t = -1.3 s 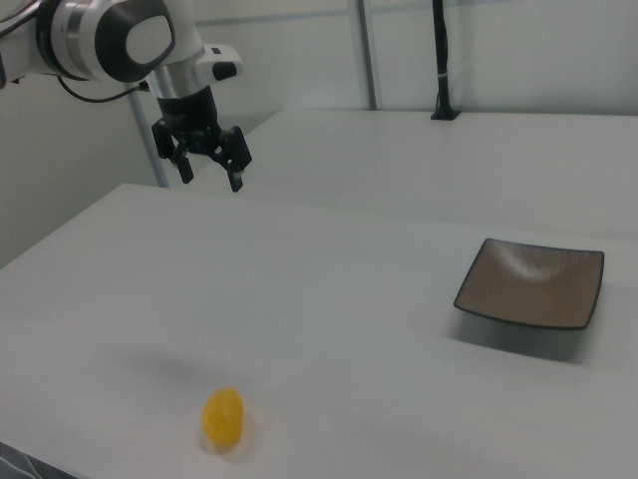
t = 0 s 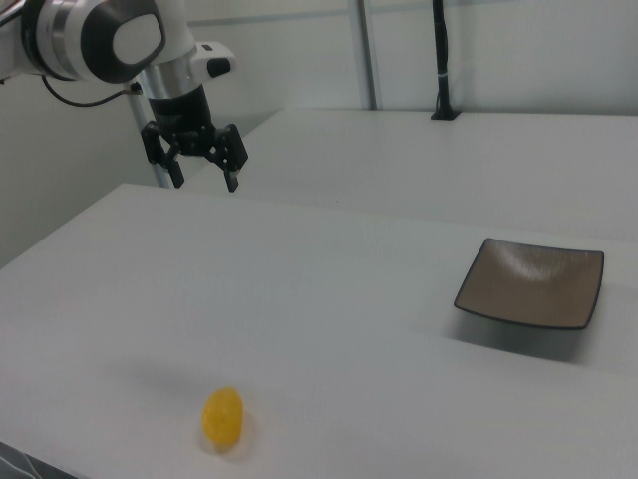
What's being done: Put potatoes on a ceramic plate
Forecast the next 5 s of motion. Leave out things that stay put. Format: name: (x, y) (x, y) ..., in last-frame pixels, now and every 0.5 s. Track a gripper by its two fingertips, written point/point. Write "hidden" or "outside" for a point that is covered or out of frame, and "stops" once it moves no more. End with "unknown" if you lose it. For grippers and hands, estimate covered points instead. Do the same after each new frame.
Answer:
yellow potato: (222, 418) (222, 418) (222, 418) (222, 418) (224, 416) (228, 411) (232, 405) (250, 380) (296, 312) (347, 251) (430, 236)
gripper: (234, 189)/(184, 186) (220, 218)/(166, 215) (224, 285)/(168, 284) (236, 339)/(181, 339) (245, 379)/(192, 382) (256, 409)/(203, 416) (249, 423)/(214, 428) (269, 393)/(234, 398) (306, 315)/(271, 319) (370, 260)/(335, 261) (455, 238)/(421, 235)

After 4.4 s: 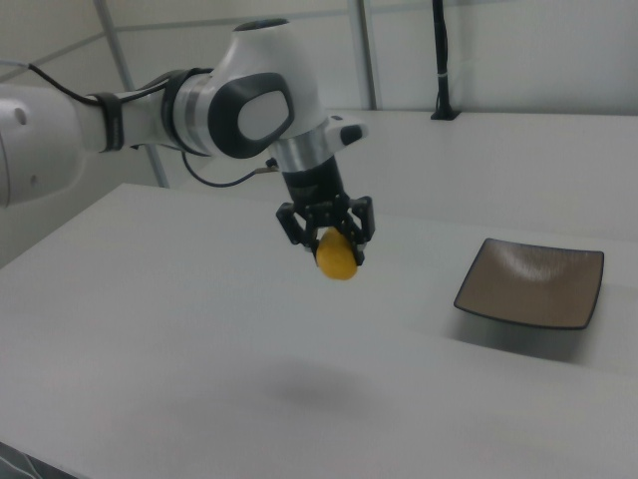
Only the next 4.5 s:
yellow potato: (336, 252) (419, 238) (481, 249) (507, 265) (519, 277) (530, 288) (530, 288) (531, 289) (535, 290) (537, 290)
gripper: (359, 263)/(324, 265) (442, 239)/(408, 236) (507, 259)/(474, 255) (538, 277)/(507, 272) (543, 282)/(510, 277) (549, 281)/(502, 273) (536, 231)/(488, 226) (412, 192)/(362, 181) (295, 174)/(247, 159) (226, 178)/(185, 163)

